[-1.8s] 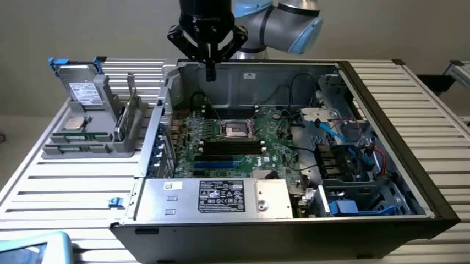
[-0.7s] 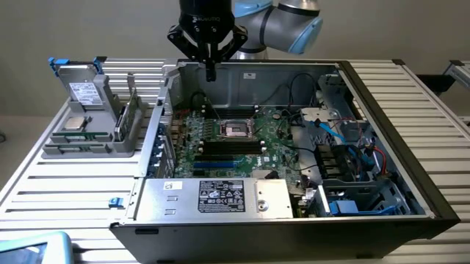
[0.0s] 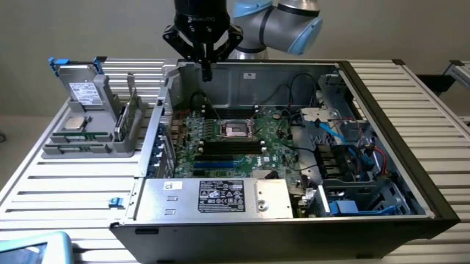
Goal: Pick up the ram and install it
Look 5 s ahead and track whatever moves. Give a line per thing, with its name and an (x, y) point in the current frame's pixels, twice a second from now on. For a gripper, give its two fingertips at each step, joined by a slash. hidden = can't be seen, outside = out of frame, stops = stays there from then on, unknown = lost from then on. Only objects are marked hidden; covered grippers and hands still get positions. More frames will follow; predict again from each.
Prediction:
gripper: (207, 78)/(206, 78) (195, 78)/(194, 78) (182, 78)/(182, 78) (170, 78)/(170, 78) (158, 78)/(157, 78) (145, 78)/(145, 78) (133, 77)/(133, 77) (122, 77)/(121, 77) (110, 77)/(110, 77) (98, 77)/(98, 77) (87, 77)/(87, 77)

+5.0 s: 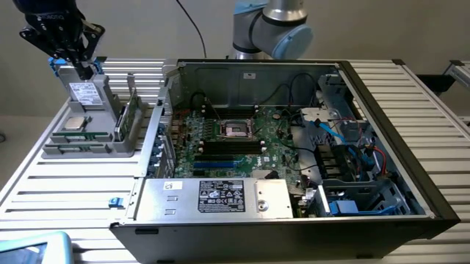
gripper: (87, 77)/(87, 77) (76, 78)/(75, 78) (65, 79)/(65, 79) (55, 82)/(55, 82) (50, 83)/(50, 83) stops

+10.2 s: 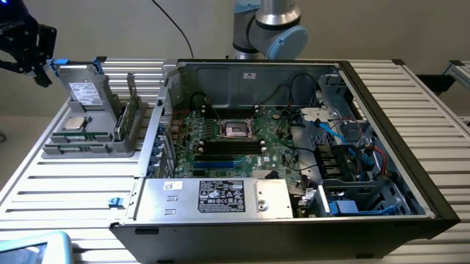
gripper: (46, 84)/(46, 84) (46, 85)/(45, 85) (45, 85)/(45, 86) (46, 86)/(45, 86) (46, 86)/(45, 86) (46, 86)/(45, 86) (46, 86)/(45, 86) (47, 85)/(44, 88) (50, 82)/(41, 90) (55, 84)/(45, 94) (58, 88)/(47, 98)

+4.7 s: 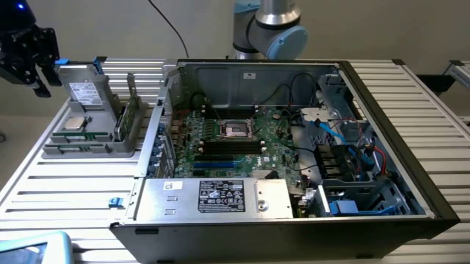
gripper: (56, 86)/(46, 95) (59, 89)/(48, 99) (61, 93)/(51, 103) (62, 97)/(52, 107) (64, 100)/(55, 110) (65, 104)/(56, 114) (67, 108)/(57, 118) (68, 111)/(60, 121) (70, 114)/(62, 124) (71, 118)/(63, 128) (73, 121)/(65, 131)

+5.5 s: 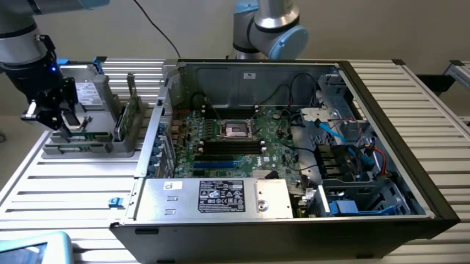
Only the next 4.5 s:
gripper: (74, 125)/(67, 136) (77, 128)/(69, 139) (78, 131)/(71, 141) (80, 134)/(73, 144) (82, 136)/(75, 147) (83, 139)/(77, 149) (84, 140)/(77, 150) stops

